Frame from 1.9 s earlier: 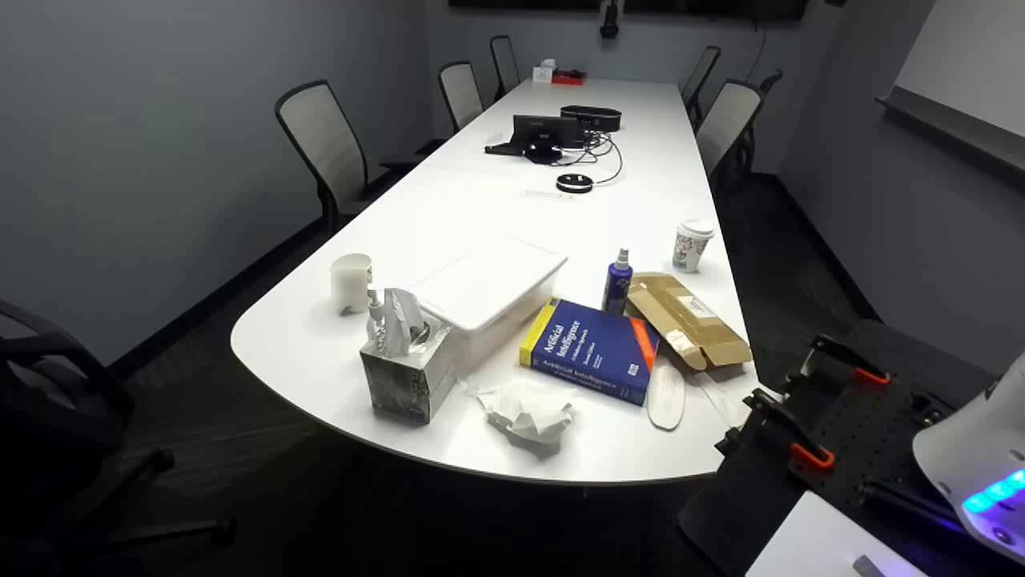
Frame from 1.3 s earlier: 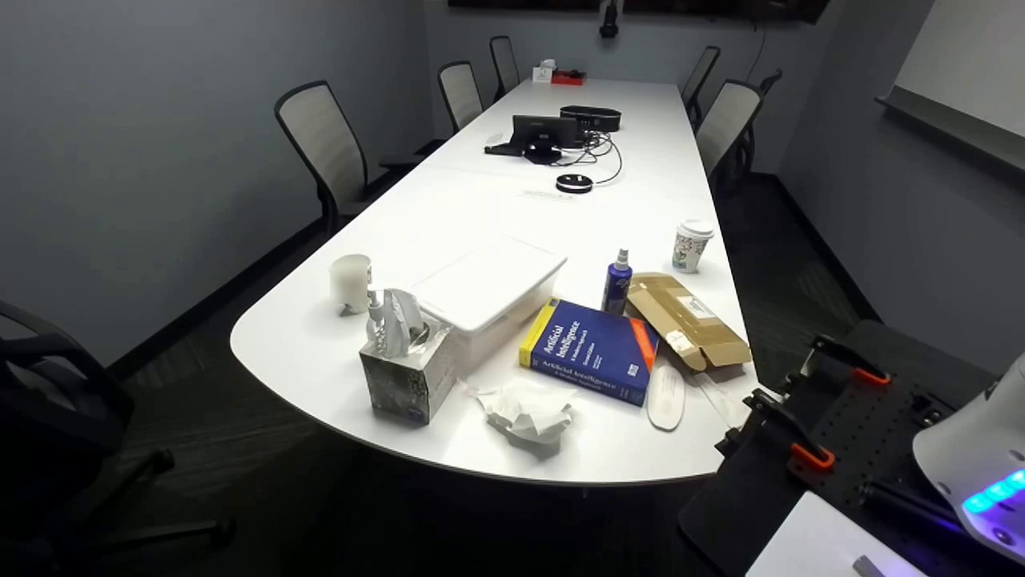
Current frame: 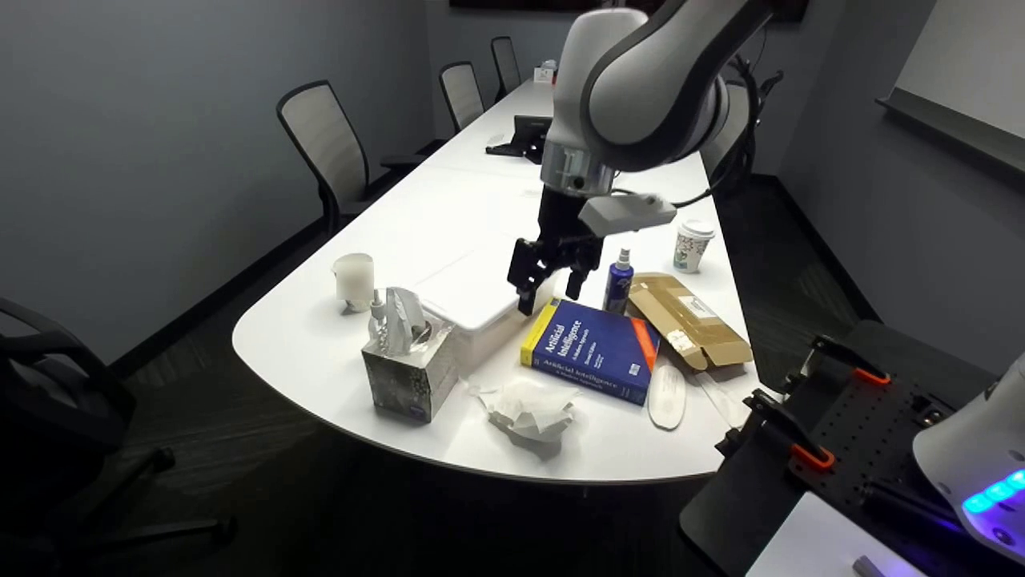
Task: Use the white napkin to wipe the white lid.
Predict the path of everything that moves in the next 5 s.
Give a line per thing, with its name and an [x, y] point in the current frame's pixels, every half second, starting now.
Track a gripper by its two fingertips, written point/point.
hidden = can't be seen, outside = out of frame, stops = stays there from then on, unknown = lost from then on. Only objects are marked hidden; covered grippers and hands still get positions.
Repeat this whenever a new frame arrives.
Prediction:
crumpled white napkin: [525, 412] [525, 412] [527, 413] [523, 416] [519, 414] [522, 360] [530, 273] [520, 257] [496, 268] [465, 271] [444, 272]
gripper: [569, 296]/[527, 311] [553, 377]/[514, 395] [554, 408]/[519, 431] [547, 420]/[517, 443] [529, 428]/[519, 435] [537, 403]/[533, 406] [549, 292]/[545, 295] [537, 259]/[534, 262] [513, 284]/[510, 288] [479, 282]/[475, 285] [453, 289]/[449, 292]

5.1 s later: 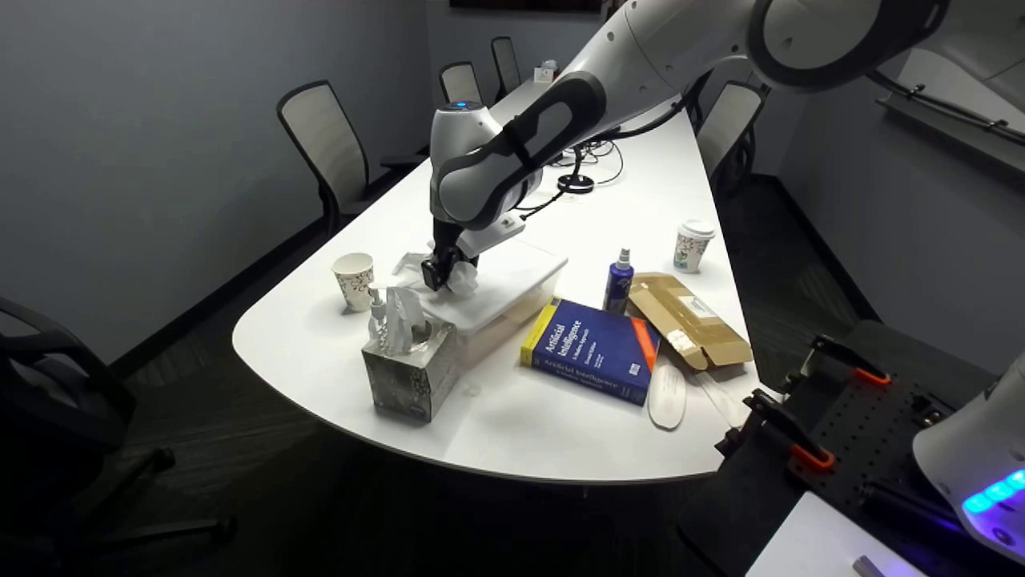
crumpled white napkin: [439, 272] [453, 278] [468, 282] [496, 282] [484, 280] [452, 274] [438, 283] [457, 287] [485, 288] [483, 289] [461, 292]
gripper: [452, 290]/[448, 292] [458, 295]/[454, 296] [479, 306]/[475, 307] [510, 304]/[506, 305] [503, 296]/[499, 298] [462, 290]/[459, 292] [446, 303]/[442, 304] [470, 320]/[466, 321] [504, 314]/[500, 315] [506, 308]/[503, 310] [466, 307]/[462, 310]

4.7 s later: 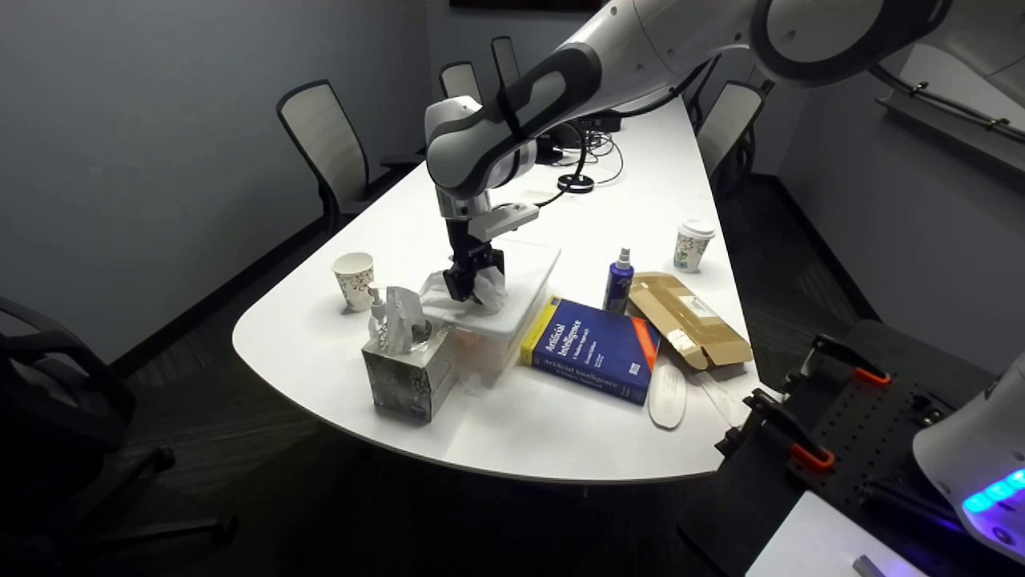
crumpled white napkin: [469, 290] [454, 293] [463, 284] [487, 272] [532, 331] [566, 380] [556, 391] [543, 401] [525, 410] stops
gripper: [485, 306]/[481, 308] [463, 315]/[460, 317] [474, 307]/[470, 309] [506, 296]/[502, 298] [557, 356]/[553, 359] [587, 407]/[583, 410] [575, 414]/[572, 417] [559, 408]/[549, 417] [558, 376]/[537, 396] [552, 312]/[528, 327] [552, 251]/[527, 261]

